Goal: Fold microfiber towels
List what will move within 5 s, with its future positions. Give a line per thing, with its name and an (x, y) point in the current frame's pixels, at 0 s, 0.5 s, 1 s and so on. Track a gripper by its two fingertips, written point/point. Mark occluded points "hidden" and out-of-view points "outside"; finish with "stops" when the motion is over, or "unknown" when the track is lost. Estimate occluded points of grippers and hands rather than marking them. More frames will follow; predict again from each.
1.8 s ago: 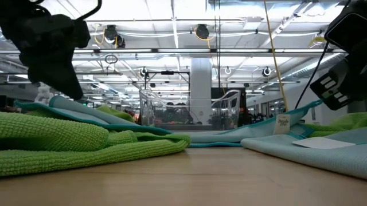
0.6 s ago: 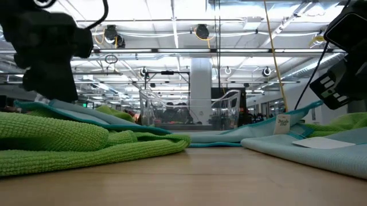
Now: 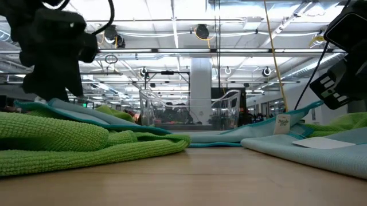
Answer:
robot's left gripper: (70, 114)/(78, 97) (54, 103)/(50, 84) (48, 85)/(32, 65) (66, 83)/(37, 75) (62, 106)/(39, 110) (45, 112)/(44, 112) (22, 100)/(21, 101) (31, 96)/outside (47, 107)/(12, 128) (37, 108)/(19, 117) (29, 108)/(27, 109)
robot's right gripper: (360, 84)/(341, 95) (360, 84)/(341, 95) (352, 78)/(334, 89) (340, 75)/(325, 86) stops

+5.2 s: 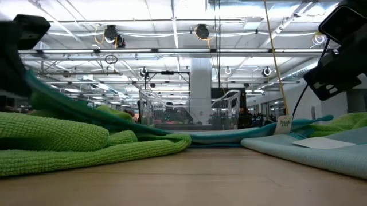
light blue microfiber towel: (166, 126) (146, 109) (146, 100) (146, 100) (148, 99) (150, 97) (163, 98) (190, 98) (194, 96) (198, 93) (200, 87)
robot's left gripper: (32, 91)/(31, 91) (77, 33)/(77, 33) (108, 6)/(107, 5) (116, 10)/(115, 9) (124, 6)/(123, 5) (127, 3)/(127, 1) (104, 48)/(88, 40) (109, 75)/(92, 78) (166, 65)/(176, 88) (177, 58)/(199, 87) (176, 81)/(185, 94)
robot's right gripper: (329, 71)/(315, 81) (270, 30)/(259, 45) outside/(161, 3) (122, 14)/(137, 26) (116, 31)/(131, 40) (121, 47)/(124, 49) (142, 60)/(142, 60) (178, 53)/(178, 53) (187, 47)/(187, 47) stops

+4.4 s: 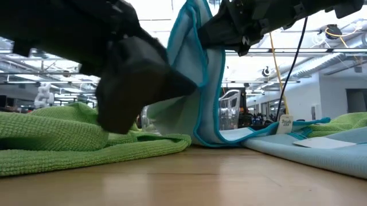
light blue microfiber towel: (198, 94) (200, 88) (202, 82) (202, 75) (192, 62) (196, 58) (194, 58) (202, 54) (198, 31) (215, 45) (232, 58)
light blue microfiber towel: (321, 151) (321, 151) (321, 151) (321, 149) (318, 140) (315, 134) (305, 140) (305, 142) (305, 142) (309, 143) (314, 144)
robot's left gripper: (175, 56)/(196, 86) (177, 77)/(188, 94) (169, 46)/(170, 46) outside outside outside outside outside outside outside outside
robot's right gripper: (187, 46)/(187, 47) (187, 47)/(187, 47) (186, 49)/(186, 49) outside outside outside outside outside outside outside outside

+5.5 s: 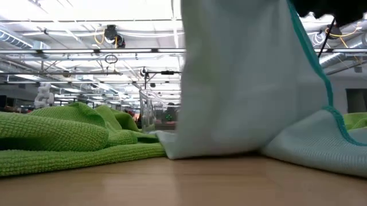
light blue microfiber towel: (249, 72) (264, 89) (247, 66) (249, 72) (244, 93) (238, 114) (232, 119) (238, 137) stops
light blue microfiber towel: (318, 145) (321, 153) (321, 149) (321, 149) (321, 151) stops
robot's left gripper: outside outside outside outside outside (166, 34)/(167, 33) (165, 51)/(166, 50) (166, 60)/(173, 52) (166, 43)/(169, 36) (168, 80)/(171, 80) (136, 68)/(136, 70)
robot's right gripper: outside (272, 22)/(271, 22) outside outside (247, 54)/(247, 55) (243, 99)/(243, 99) (238, 101)/(237, 104) (226, 99)/(227, 110) (232, 61)/(231, 74) (223, 94)/(223, 97) (199, 98)/(195, 103)

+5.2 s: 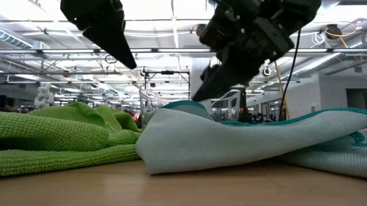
light blue microfiber towel: (238, 138) (238, 139) (238, 140) (241, 143) (241, 143) (241, 143) (241, 143) (241, 143) (241, 143) (244, 144) (247, 117)
robot's left gripper: (134, 66)/(134, 68) (135, 59)/(135, 62) (157, 61)/(157, 61) (159, 92)/(160, 91) (159, 94)/(160, 92) (140, 120)/(141, 118) (156, 43)/(152, 27) (177, 52)/(165, 50) (173, 136)/(149, 183) (177, 158)/(175, 173) (186, 83)/(186, 83)
robot's right gripper: (203, 99)/(195, 105) (207, 125)/(201, 128) (208, 111)/(208, 111) (209, 116)/(208, 117) (216, 99)/(212, 103) (234, 123)/(231, 124) (248, 97)/(243, 100) (270, 82)/(260, 87) (305, 61)/(290, 68) (319, 22)/(300, 35) (295, 56)/(278, 65)

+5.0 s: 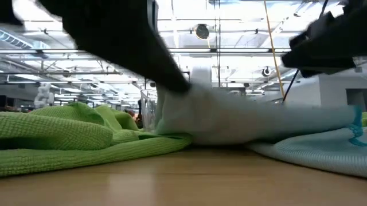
light blue microfiber towel: (247, 117) (240, 93) (237, 97) (235, 108) (221, 109) (218, 106) (219, 102) (220, 99) (219, 88) (210, 81) (205, 107)
robot's left gripper: (186, 83)/(186, 83) (187, 38)/(187, 37) (184, 39)/(184, 38) (201, 47)/(214, 35) (216, 8)/outside (189, 68)/(214, 94) (177, 72)/(178, 72) (173, 75)/(174, 76) (171, 78)/(172, 79) (148, 57)/(146, 56) (155, 105)/(155, 105)
robot's right gripper: (295, 56)/(278, 65) (246, 95)/(236, 88) (261, 121)/(257, 118) (246, 128)/(246, 128) (231, 118)/(231, 118) (219, 107)/(220, 107) (222, 104)/(222, 104) (293, 143)/(275, 132) (283, 115)/(282, 115) (298, 55)/(295, 57) (235, 118)/(235, 118)

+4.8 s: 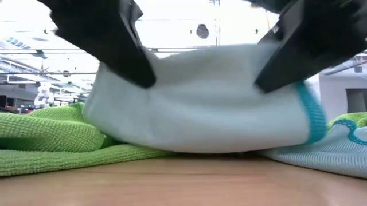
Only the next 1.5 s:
light blue microfiber towel: (206, 103) (203, 113) (200, 123) (198, 129)
robot's left gripper: (151, 88)/(150, 89) (164, 110)/(163, 111) (169, 112)/(169, 114) (168, 85)/(170, 90)
robot's right gripper: (254, 100)/(253, 101) (231, 130)/(231, 130) (222, 127)/(221, 129) (224, 90)/(225, 94)

